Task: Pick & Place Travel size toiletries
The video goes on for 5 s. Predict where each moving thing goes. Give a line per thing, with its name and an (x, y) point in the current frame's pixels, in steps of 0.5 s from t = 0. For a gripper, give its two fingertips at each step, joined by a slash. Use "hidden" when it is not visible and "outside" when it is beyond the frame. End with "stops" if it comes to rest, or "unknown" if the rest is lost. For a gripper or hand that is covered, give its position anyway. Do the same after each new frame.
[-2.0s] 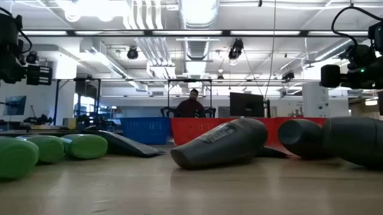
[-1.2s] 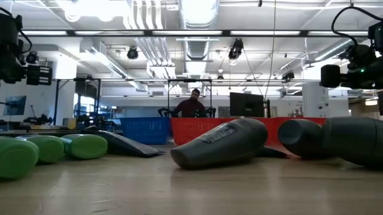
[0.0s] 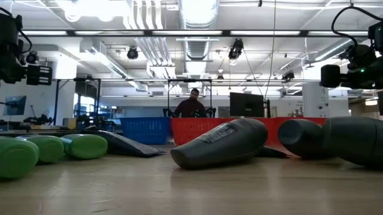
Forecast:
robot's right gripper: (320, 85)/(341, 87) (320, 83)/(341, 87) (304, 56)/(305, 79) (282, 58)/(295, 82) (285, 74)/(308, 94) (327, 100)/(352, 111) (364, 120)/outside (360, 150)/outside (368, 150)/(379, 150) (287, 80)/(301, 90) (277, 111)/(289, 116)

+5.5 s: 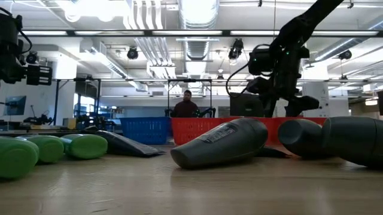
gray shampoo bottle: (308, 139) (308, 139) (308, 139) (308, 139) (306, 139) (299, 138) (287, 121) (283, 98) (292, 106) (294, 121) (293, 128)
robot's right gripper: (267, 123)/(283, 129) (271, 86)/(287, 99) (346, 74)/(345, 101) (362, 117)/(329, 127) (346, 143)/(297, 142) (318, 154)/(287, 151) (294, 141)/(286, 141) (278, 91)/(293, 95) (277, 107)/(292, 111) (281, 119)/(302, 121) (298, 73)/(302, 89)

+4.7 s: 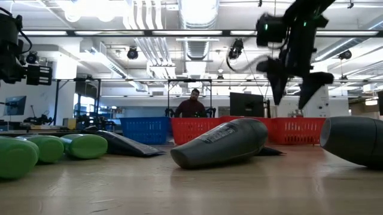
gray shampoo bottle: (364, 142) (364, 142) (364, 142) (361, 138) (349, 119) (336, 100) (303, 87) (288, 106) (285, 117) stops
robot's left gripper: (5, 75)/(26, 79) (5, 75)/(26, 79) (5, 75)/(26, 79) (5, 76)/(26, 79) (5, 76)/(26, 79) (5, 76)/(26, 79) (5, 76)/(26, 79) (2, 75)/(23, 80) (46, 78)/(56, 68) (89, 77)/(98, 72) (122, 71)/(128, 60)
robot's right gripper: (276, 104)/(298, 109) (338, 66)/(331, 87) outside/(353, 124) outside/(368, 168) (373, 164)/(360, 160) (341, 130)/(337, 129) (276, 81)/(290, 84) (272, 109)/(287, 111) (275, 109)/(297, 111) (269, 107)/(293, 110) (268, 106)/(290, 110)

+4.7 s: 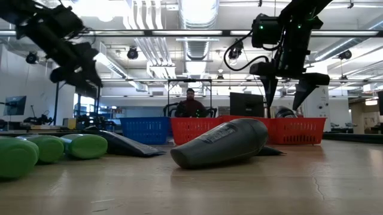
dark disposable razor: hidden hidden hidden hidden hidden hidden (95, 111) (175, 72) (190, 103) hidden hidden
robot's left gripper: (94, 88)/(102, 84) (124, 71)/(130, 60) (98, 97)/(105, 94) (72, 121)/(75, 121) (59, 139)/(60, 141) (63, 144)/(62, 145) (88, 124)/(88, 124) (178, 74)/(178, 73) (199, 100)/(200, 100) (195, 119)/(199, 117) (159, 93)/(166, 86)
robot's right gripper: (269, 107)/(292, 110) (269, 106)/(289, 110) (269, 106)/(289, 110) (267, 106)/(290, 110) (267, 106)/(289, 110) (269, 106)/(288, 110) (270, 105)/(287, 108) (269, 96)/(288, 101) (269, 79)/(290, 87) (270, 75)/(289, 82) (271, 76)/(288, 83)

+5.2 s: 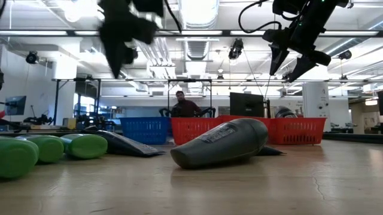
dark disposable razor: hidden hidden hidden hidden (80, 80) (140, 82) hidden hidden hidden hidden hidden
robot's left gripper: (113, 78)/(111, 71) (41, 99)/(22, 96) (16, 138)/outside (16, 153)/(1, 157) (29, 119)/(29, 119) (159, 73)/(159, 73) (196, 103)/(196, 103) (188, 110)/(197, 104) (132, 83)/(124, 78) (90, 122)/(70, 124) (80, 145)/(57, 147)

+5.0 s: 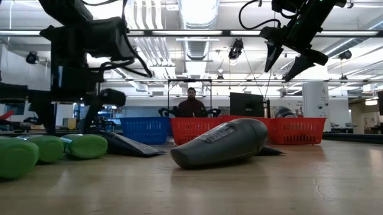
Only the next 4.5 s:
green deodorant stick: (38, 149) (38, 149) (38, 149) (38, 149) (38, 149) (38, 149) (38, 149) (38, 149) (45, 140) (98, 99)
dark disposable razor: hidden hidden (177, 85) (196, 96) (199, 113) hidden hidden hidden hidden hidden
robot's left gripper: (80, 145)/(57, 147) (67, 154)/(67, 154) (146, 85)/(147, 85) (197, 98)/(197, 98) (192, 108)/(199, 101) (113, 84)/(100, 79) (48, 115)/(5, 112) (56, 134)/(1, 135) (43, 149)/(10, 151) (65, 99)/(48, 92)

